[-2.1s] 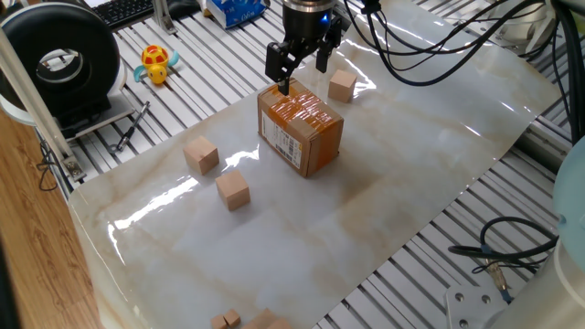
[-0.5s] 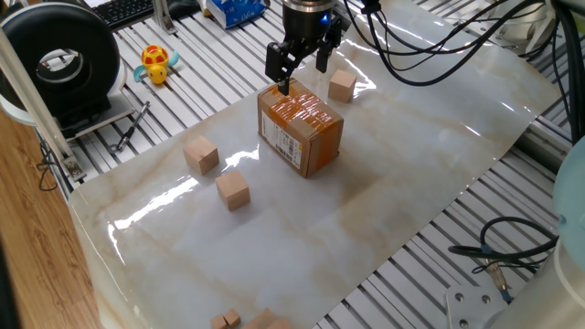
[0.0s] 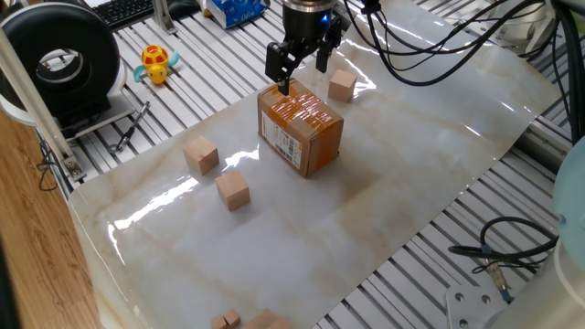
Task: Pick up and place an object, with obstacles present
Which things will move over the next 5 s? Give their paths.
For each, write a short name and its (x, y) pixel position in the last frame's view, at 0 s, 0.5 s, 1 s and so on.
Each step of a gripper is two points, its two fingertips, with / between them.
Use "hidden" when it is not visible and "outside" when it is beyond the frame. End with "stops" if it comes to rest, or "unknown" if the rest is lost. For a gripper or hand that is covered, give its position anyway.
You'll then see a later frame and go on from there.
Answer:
gripper: (284, 91)/(319, 71) (284, 91)/(319, 71) (300, 86)/(301, 86) (294, 83)/(295, 82) stops

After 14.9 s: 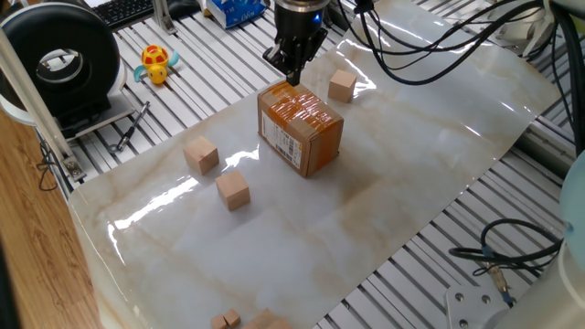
gripper: (291, 82)/(291, 82) (285, 84)/(287, 82) (266, 88)/(282, 80) (258, 94)/(276, 85) (249, 105)/(270, 93) (235, 119)/(259, 105) (229, 139)/(255, 125) (230, 155)/(256, 141) (223, 167)/(251, 154) (221, 174)/(249, 161) (217, 179)/(246, 167)

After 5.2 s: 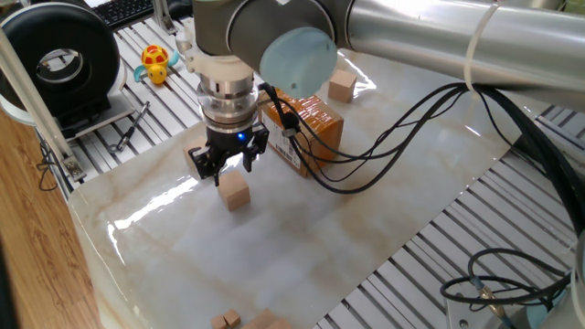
wooden cube: (233, 190) (233, 190) (233, 190) (233, 190) (233, 190) (233, 190) (234, 190) (235, 190) (239, 190) (247, 188) (249, 180)
gripper: (216, 181)/(246, 169) (212, 185)/(241, 173) (213, 186)/(242, 173) (214, 185)/(242, 173) (216, 185)/(243, 172) (217, 186)/(245, 174) (219, 187)/(242, 176) (232, 182)/(233, 182) (240, 186)/(241, 186) (243, 182)/(244, 182) (245, 171)/(246, 171)

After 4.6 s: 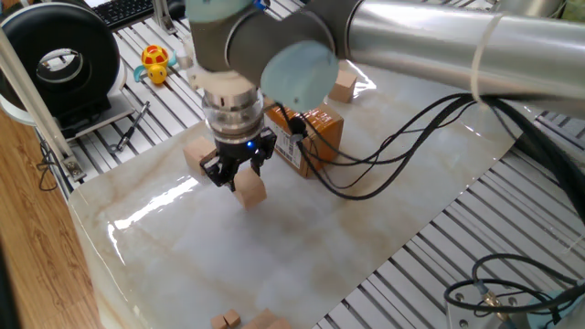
wooden cube: (249, 188) (249, 178) (251, 164) (255, 148) (259, 134) (266, 125) (295, 108) (319, 96) (340, 88) (361, 81) (379, 76)
gripper: (244, 181)/(245, 180) (244, 169)/(245, 169) (245, 156)/(246, 156) (242, 145)/(243, 145) (253, 126)/(254, 126) (254, 119)/(255, 118) (290, 97)/(291, 97) (309, 88)/(309, 88) (338, 78)/(338, 78) (354, 75)/(355, 74) (375, 69)/(375, 69)

